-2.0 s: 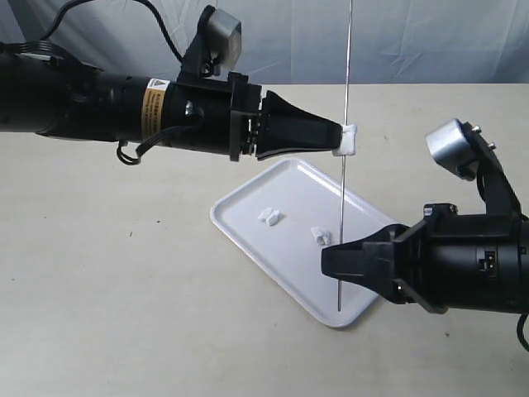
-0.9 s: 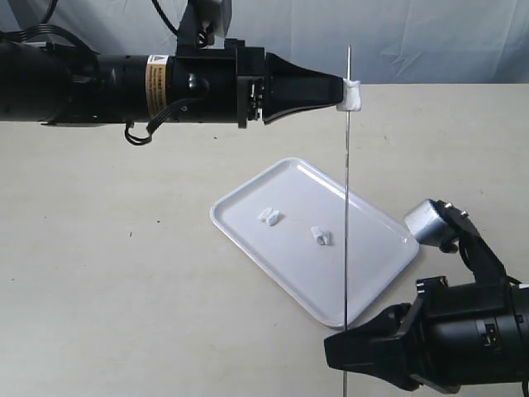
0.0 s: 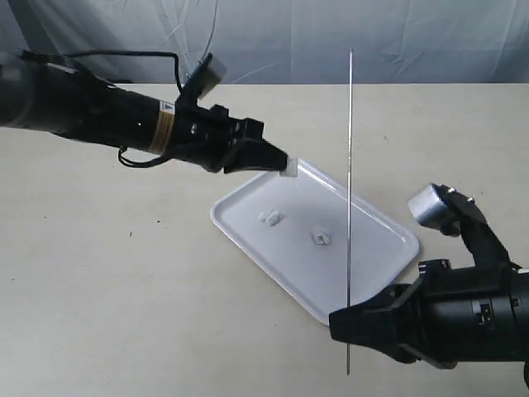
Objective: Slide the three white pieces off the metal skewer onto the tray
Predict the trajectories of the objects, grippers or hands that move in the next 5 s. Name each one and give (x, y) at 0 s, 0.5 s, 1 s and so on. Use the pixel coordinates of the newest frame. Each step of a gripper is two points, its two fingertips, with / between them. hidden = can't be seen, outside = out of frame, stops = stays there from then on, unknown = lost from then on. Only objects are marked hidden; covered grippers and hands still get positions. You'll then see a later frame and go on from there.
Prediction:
metal skewer: (350, 212) (374, 179) (370, 196) (373, 174) (366, 205) (354, 237) stops
small white piece: (288, 167) (295, 236) (290, 234) stops
robot's left gripper: (288, 152)/(289, 152) (291, 225)/(293, 224) (288, 176)/(306, 166) (256, 160)/(275, 151) (237, 160)/(258, 154) (237, 154)/(258, 149) (228, 103)/(237, 103) (155, 108)/(155, 108) (72, 148)/(72, 148) outside outside
robot's right gripper: (325, 335)/(327, 334) (341, 290)/(342, 291) (349, 297)/(351, 297) (366, 264)/(367, 264) (367, 288)/(372, 288) (367, 289)/(371, 290) (369, 230)/(369, 230) (356, 195)/(356, 194) (356, 214)/(356, 214) (391, 273)/(391, 273) (403, 256)/(403, 256)

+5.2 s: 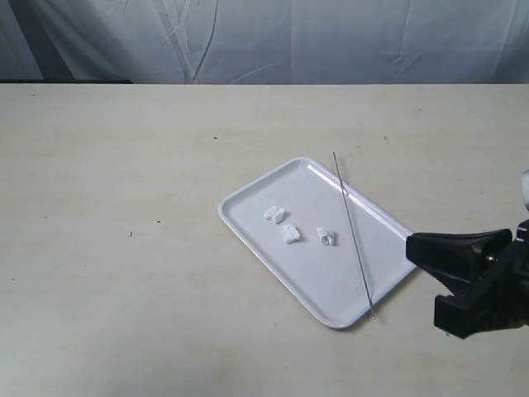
robot's right gripper: (407, 248)/(407, 248) outside outside outside outside outside outside stops

